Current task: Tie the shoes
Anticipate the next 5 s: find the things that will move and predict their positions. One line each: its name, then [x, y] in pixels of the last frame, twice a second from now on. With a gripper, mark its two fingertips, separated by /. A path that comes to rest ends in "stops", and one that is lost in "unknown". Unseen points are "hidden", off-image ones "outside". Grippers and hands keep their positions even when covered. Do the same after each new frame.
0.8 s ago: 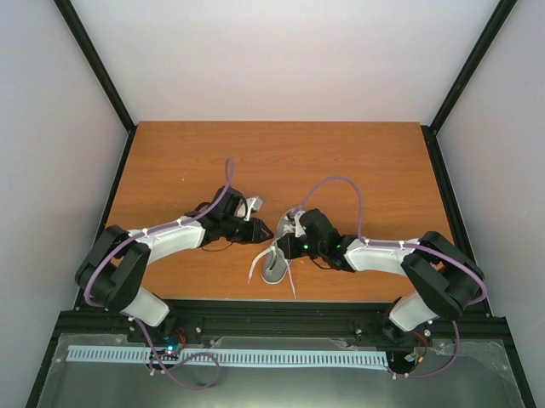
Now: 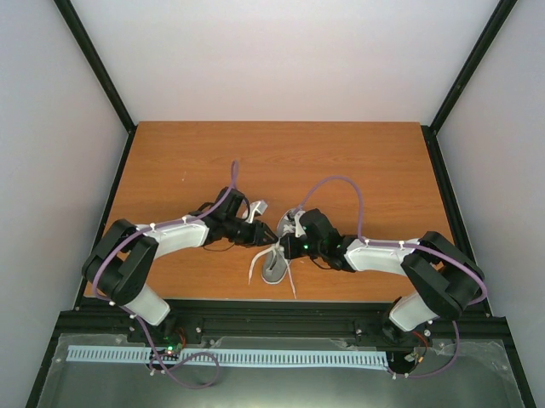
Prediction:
white shoelace: [275, 253] [275, 252] [275, 252] [276, 249] [276, 249] [275, 249] [276, 247] [276, 246] stops
robot's left gripper: [271, 241]/[277, 240] [275, 241]/[279, 240] [279, 241]/[279, 241] [272, 235]/[273, 235] [271, 237]/[271, 237] [271, 237]/[271, 237] [266, 232]/[266, 232] [261, 237]/[262, 237] [257, 233]/[257, 233] [254, 232]/[254, 232] [252, 231]/[252, 231]
robot's right gripper: [277, 243]/[278, 243] [277, 243]/[278, 243] [278, 244]/[278, 244] [284, 243]/[288, 242] [284, 243]/[296, 240] [275, 245]/[285, 242] [284, 243]/[284, 243] [290, 248]/[291, 248] [295, 249]/[295, 249] [297, 250]/[297, 250] [302, 247]/[302, 247]

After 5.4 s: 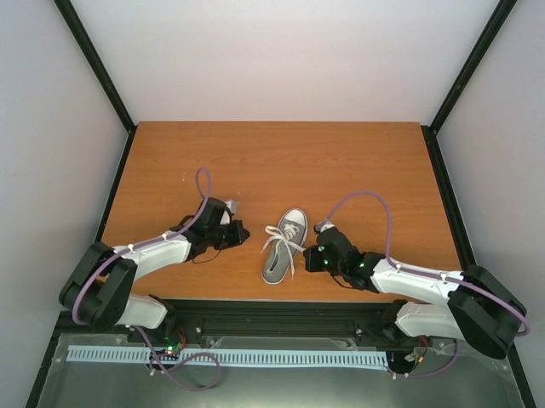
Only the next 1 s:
robot's left gripper: [248, 234]/[248, 234] [237, 234]/[255, 230] [218, 204]/[240, 196]
robot's right gripper: [305, 252]/[305, 252] [296, 253]/[316, 251] [308, 208]/[336, 209]

